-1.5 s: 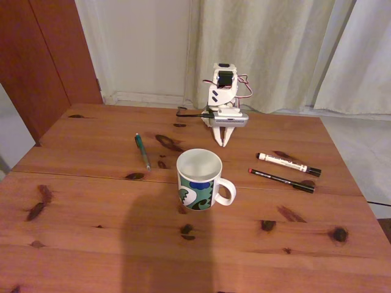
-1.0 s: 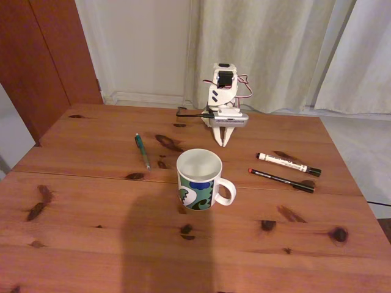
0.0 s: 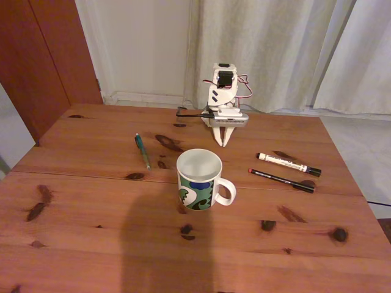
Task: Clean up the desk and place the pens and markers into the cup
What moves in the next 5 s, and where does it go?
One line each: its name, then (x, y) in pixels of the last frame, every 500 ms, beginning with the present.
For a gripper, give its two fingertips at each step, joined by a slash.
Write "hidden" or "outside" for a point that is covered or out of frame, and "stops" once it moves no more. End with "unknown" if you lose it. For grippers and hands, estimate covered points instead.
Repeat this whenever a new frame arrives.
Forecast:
gripper: (222, 146)/(222, 146) (222, 143)/(222, 143) (231, 138)/(231, 138) (267, 135)/(267, 135) (274, 136)/(274, 136) (281, 152)/(281, 152) (281, 154)/(276, 158) (284, 154)/(280, 158) (279, 157)/(275, 162) (272, 157)/(269, 162) (272, 157)/(268, 162)

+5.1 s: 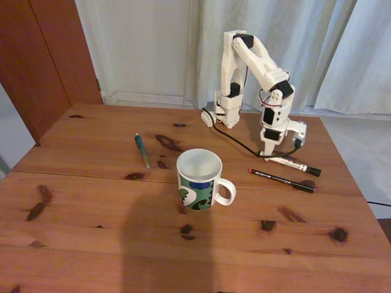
white marker with black cap: (290, 164) (287, 163) (283, 163) (280, 162) (267, 151) (242, 137) (210, 138) (204, 139) (199, 145) (196, 151) (196, 161)
gripper: (270, 157)/(268, 160) (266, 157)/(265, 158) (266, 160)/(264, 162) (253, 164)/(250, 164) (247, 159)/(243, 159) (227, 154)/(223, 154) (205, 157)/(201, 156) (201, 160)/(197, 159) (202, 162)/(197, 161) (202, 165)/(197, 164) (201, 165)/(194, 164)

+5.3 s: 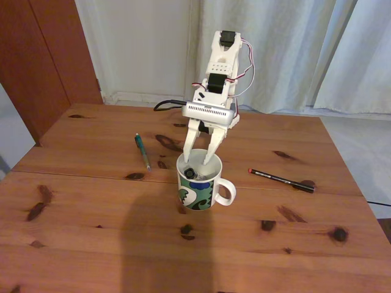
gripper: (201, 166)/(191, 164) (211, 165)/(211, 165) (221, 148)/(220, 148) (246, 142)/(246, 142) (276, 150)/(276, 150) (285, 163)/(284, 163) (277, 169)/(277, 169) (277, 175)/(277, 175) (276, 177)/(270, 180) (269, 175)/(263, 178) (265, 173)/(259, 177)

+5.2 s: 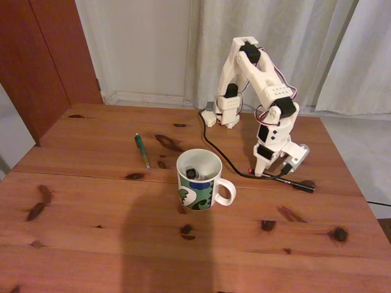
black pen with red ends: (282, 181) (284, 180) (285, 173) (274, 168) (262, 163) (250, 141) (226, 133) (213, 143) (211, 159) (210, 174) (204, 178)
gripper: (264, 173)/(258, 177) (264, 172)/(262, 173) (264, 170)/(263, 170) (250, 169)/(248, 169) (240, 171)/(238, 171) (242, 152)/(239, 152) (215, 152)/(212, 152) (208, 159)/(206, 159) (204, 165)/(201, 164) (203, 166)/(192, 164) (191, 162)/(191, 162)

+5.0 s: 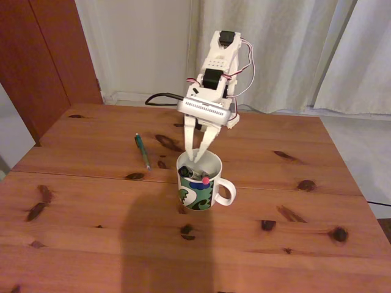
gripper: (192, 162)/(192, 162) (190, 156)/(190, 156) (181, 144)/(181, 144) (163, 138)/(163, 138) (164, 138)/(164, 138) (158, 143)/(158, 143) (151, 142)/(151, 142) (152, 148)/(152, 148) (144, 153)/(144, 153) (145, 153)/(144, 153) (144, 153)/(135, 151)

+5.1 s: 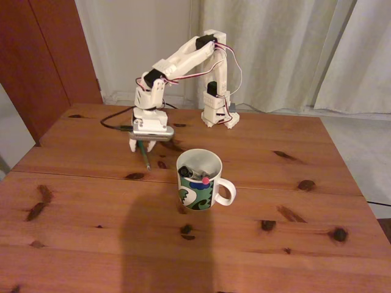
teal pen: (142, 151) (143, 151) (144, 151) (148, 150) (149, 149) (154, 141) (170, 130) (181, 119) (183, 121) (195, 139) (202, 150)
gripper: (147, 153)/(138, 152) (150, 152)/(142, 151) (151, 153)/(143, 151) (150, 153)/(149, 153) (147, 151)/(145, 150) (154, 145)/(152, 144) (175, 138)/(173, 137) (180, 118)/(178, 118) (185, 126)/(182, 126) (202, 150)/(199, 150) (203, 154)/(197, 153)

